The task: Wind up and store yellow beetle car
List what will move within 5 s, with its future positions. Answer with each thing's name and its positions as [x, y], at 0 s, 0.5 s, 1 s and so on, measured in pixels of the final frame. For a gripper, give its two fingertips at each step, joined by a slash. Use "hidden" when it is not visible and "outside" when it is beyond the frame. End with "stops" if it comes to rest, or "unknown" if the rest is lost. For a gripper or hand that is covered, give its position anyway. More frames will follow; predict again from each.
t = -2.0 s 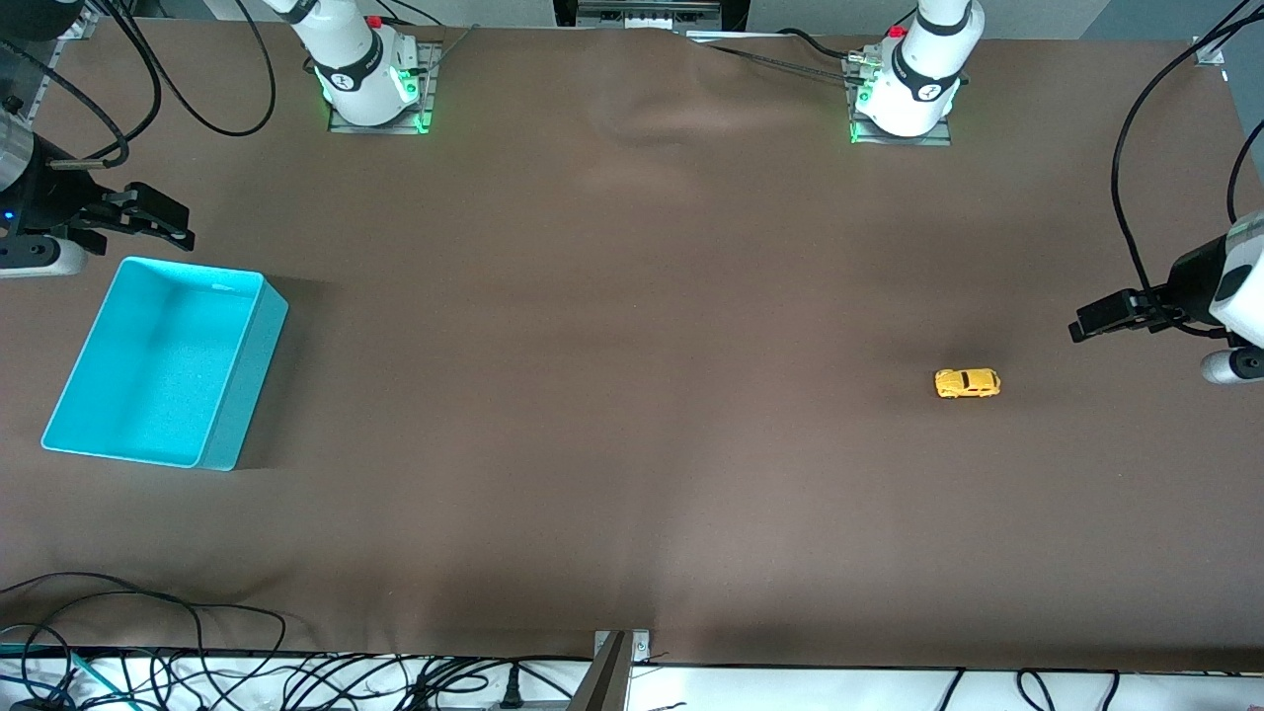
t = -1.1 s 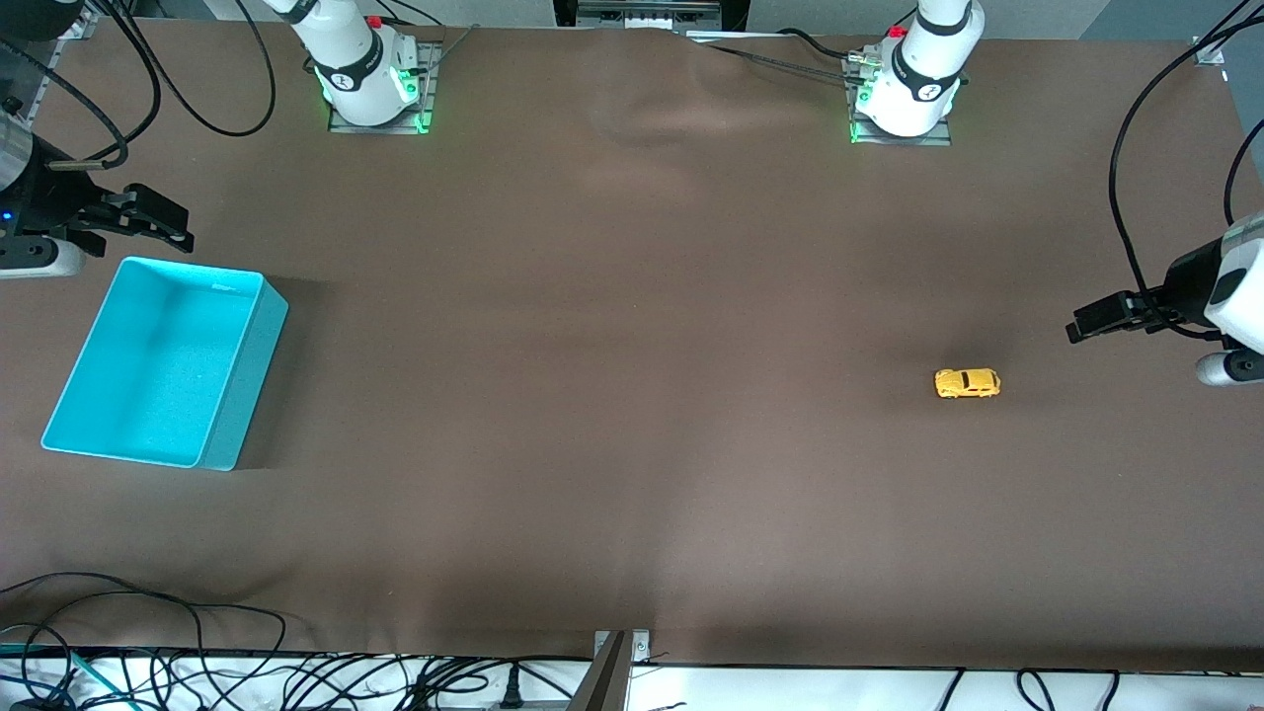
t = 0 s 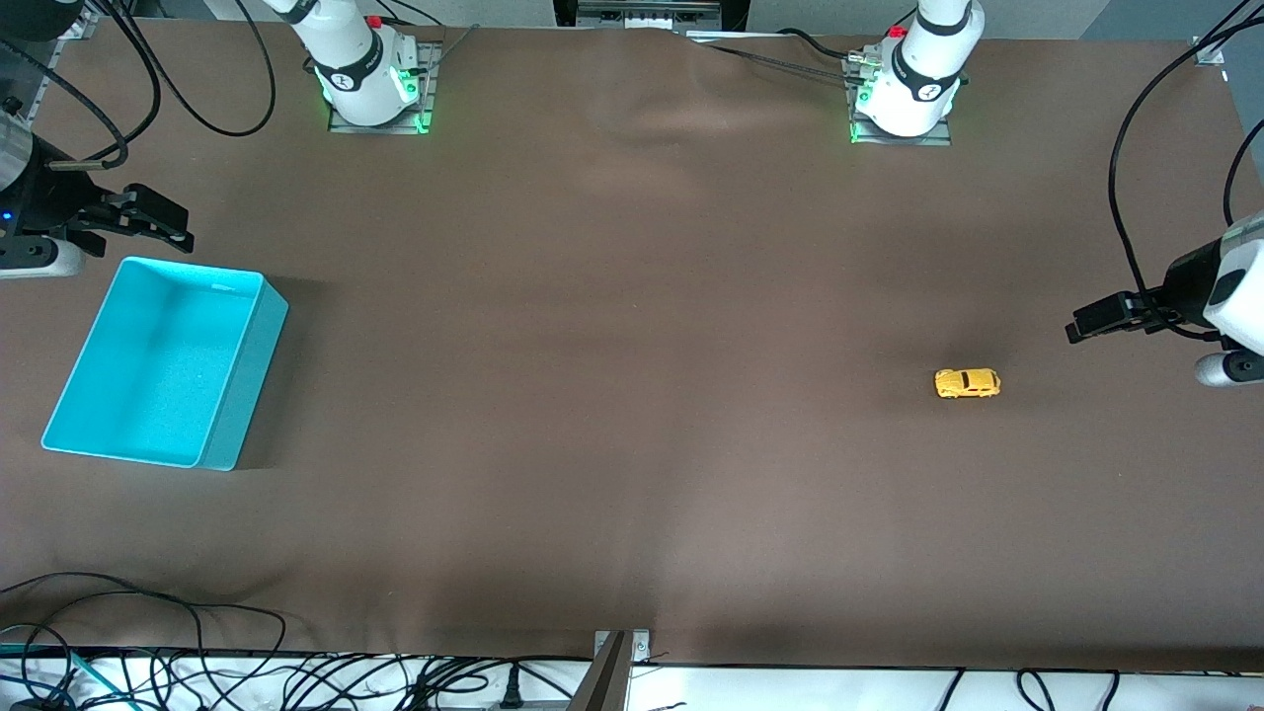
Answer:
yellow beetle toy car: [968, 383] [968, 383] [968, 383] [968, 383] [968, 383] [968, 383] [968, 383] [968, 383] [968, 383] [948, 381] [922, 378]
robot's left gripper: [1072, 333]/[1142, 325] [1072, 333]/[1142, 325] [1072, 334]/[1141, 325] [1075, 362]/[1133, 335] [1063, 394]/[1090, 339] [1035, 409]/[1030, 351] [994, 407]/[985, 355] [993, 408]/[980, 359] [981, 412]/[969, 365] [974, 405]/[967, 377] [960, 408]/[956, 385]

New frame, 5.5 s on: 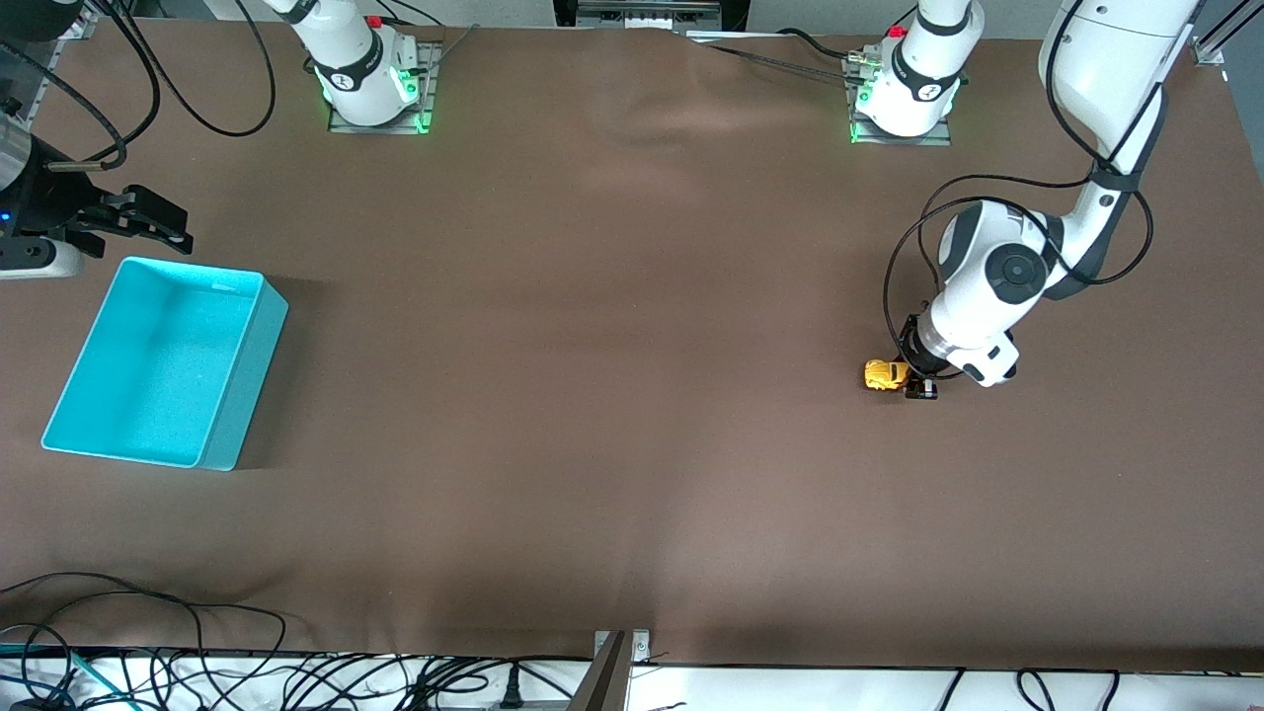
yellow beetle toy car: [897, 375] [901, 379] [908, 381] [940, 383] [969, 387] [981, 389] [955, 388] [859, 386] [683, 383] [506, 383] [329, 383]
robot's left gripper: [900, 389]/[897, 366] [903, 391]/[899, 368] [910, 393]/[906, 370] [943, 396]/[938, 373] [972, 399]/[967, 376] [986, 401]/[981, 378] [982, 417]/[972, 375] [982, 421]/[971, 374] [989, 430]/[976, 383] [1007, 440]/[991, 391] [1022, 452]/[1005, 402]

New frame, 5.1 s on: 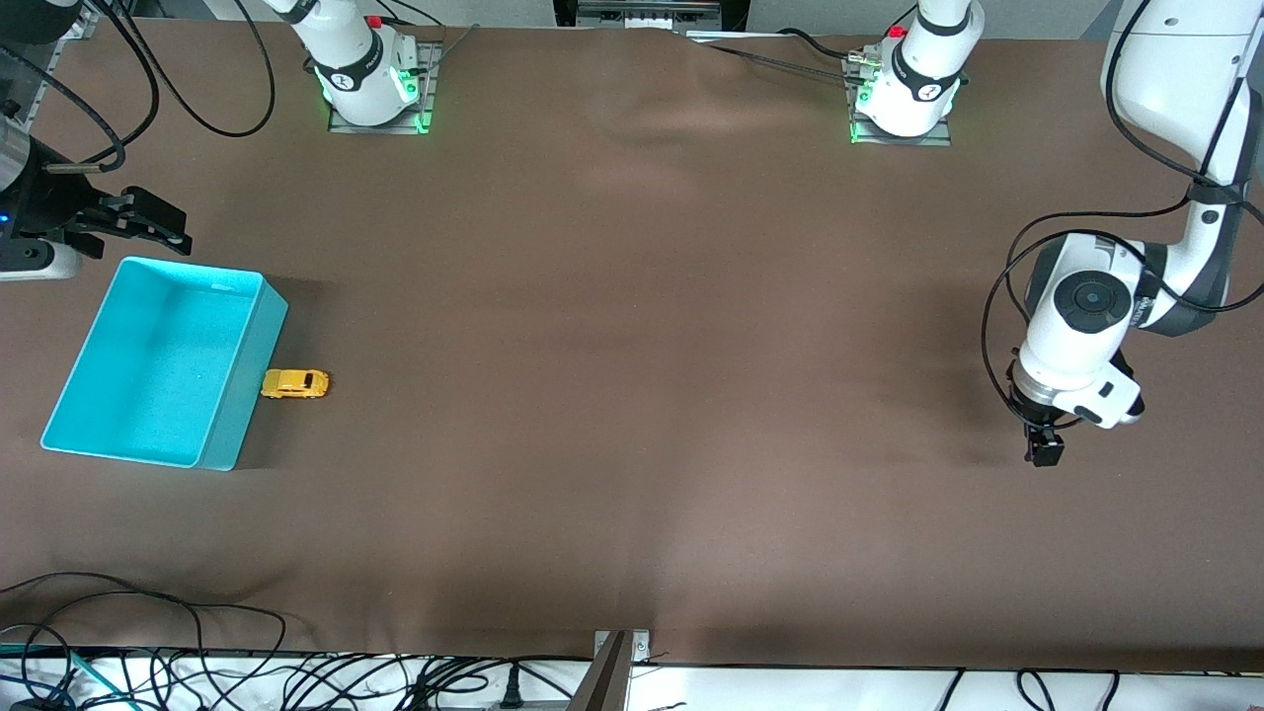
robot's left gripper: [1029, 457]/[1013, 406] [1046, 476]/[1047, 420] [1053, 462]/[1075, 409] [1047, 417]/[1092, 374] [1038, 369]/[1104, 351] [1027, 339]/[1095, 340] [1021, 334]/[1087, 335] [1010, 329]/[1077, 330] [1001, 320]/[1068, 321] [1005, 324]/[1071, 324] [1013, 326]/[1081, 327]
robot's right gripper: [104, 250]/[184, 247] [102, 250]/[182, 247] [105, 248]/[185, 244] [147, 289]/[219, 285] [200, 349]/[265, 340] [238, 363]/[292, 338] [262, 387]/[293, 340] [287, 402]/[304, 353] [290, 402]/[305, 355] [304, 395]/[311, 370] [308, 378]/[312, 351]

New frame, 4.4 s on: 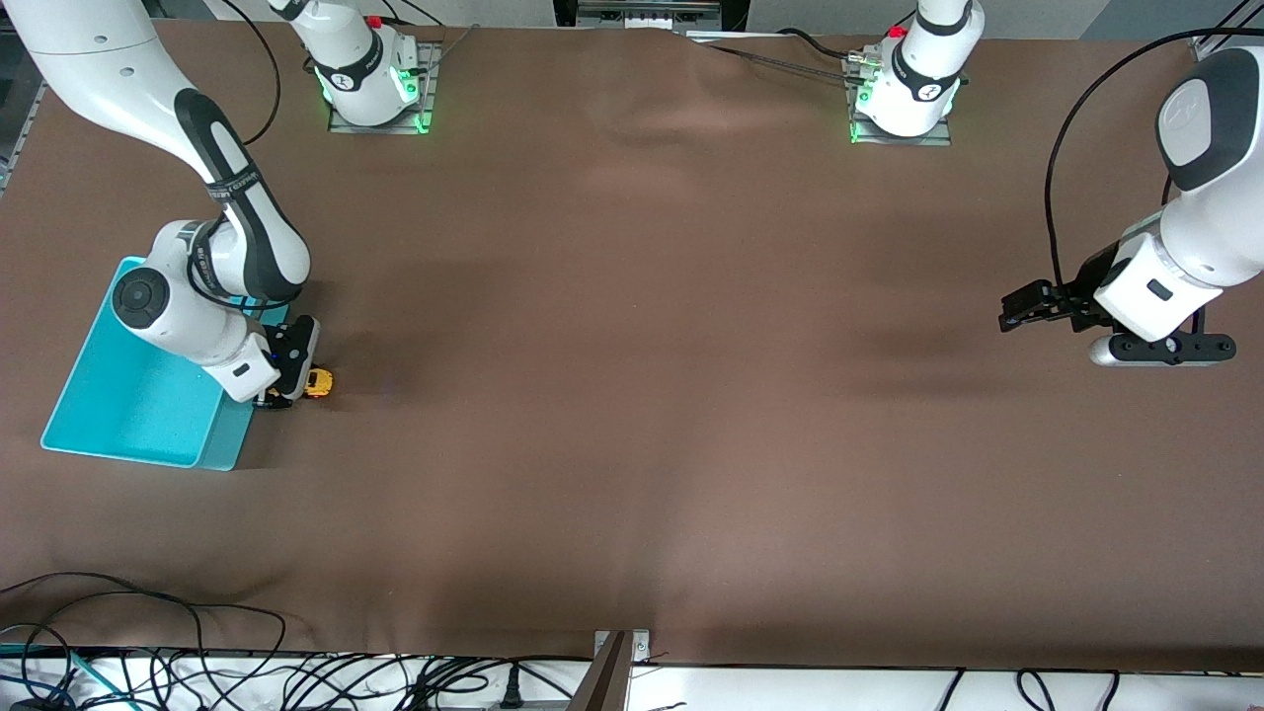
yellow beetle toy car: [300, 383] [309, 369] [265, 351] [221, 336] [183, 322] [196, 328] stops
robot's left gripper: [1004, 324]/[1071, 324] [1007, 324]/[1074, 325] [1023, 330]/[1093, 331] stops
robot's right gripper: [302, 395]/[309, 369] [312, 384]/[317, 357] [263, 365]/[267, 337] [183, 347]/[180, 320] [193, 336]/[189, 311] [204, 339]/[200, 315] [204, 343]/[197, 305] [172, 351]/[165, 301] [139, 325]/[141, 267] [143, 307]/[181, 248] [161, 285]/[222, 254]

